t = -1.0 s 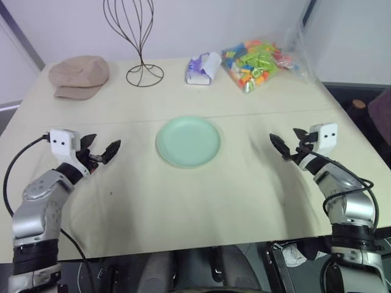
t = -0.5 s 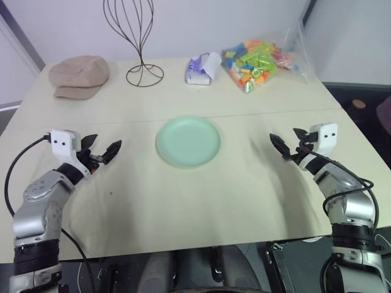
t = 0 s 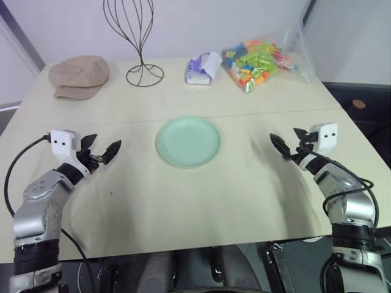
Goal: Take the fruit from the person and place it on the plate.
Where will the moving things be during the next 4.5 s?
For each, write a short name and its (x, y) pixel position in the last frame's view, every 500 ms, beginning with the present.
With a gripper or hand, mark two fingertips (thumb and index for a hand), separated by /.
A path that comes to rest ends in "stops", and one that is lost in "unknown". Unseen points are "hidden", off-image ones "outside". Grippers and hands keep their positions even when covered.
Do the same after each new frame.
orange fruit: hidden hidden hidden (257, 88) (260, 89) (263, 90) (261, 85) (267, 79) (251, 97) (224, 124)
left gripper: (97, 134)/(121, 140) (97, 135)/(120, 140) (96, 134)/(120, 140) (96, 133)/(120, 139) (110, 128)/(130, 136) (111, 82)/(125, 96) (130, 85)/(142, 99) (130, 93)/(144, 107) (129, 100)/(143, 115) (128, 107)/(142, 123)
right gripper: (270, 134)/(293, 128) (271, 133)/(294, 128) (272, 132)/(295, 127) (273, 132)/(296, 126) (276, 122)/(300, 115) (292, 113)/(313, 106) (263, 100)/(281, 95) (255, 89)/(275, 82) (239, 103)/(257, 95) (214, 131)/(229, 120)
human hand: outside outside outside (265, 70)/(227, 90) (268, 72)/(228, 91) (272, 72)/(229, 91) (272, 66)/(231, 89) (278, 62)/(232, 86) (281, 63)/(251, 77) (279, 66)/(274, 70)

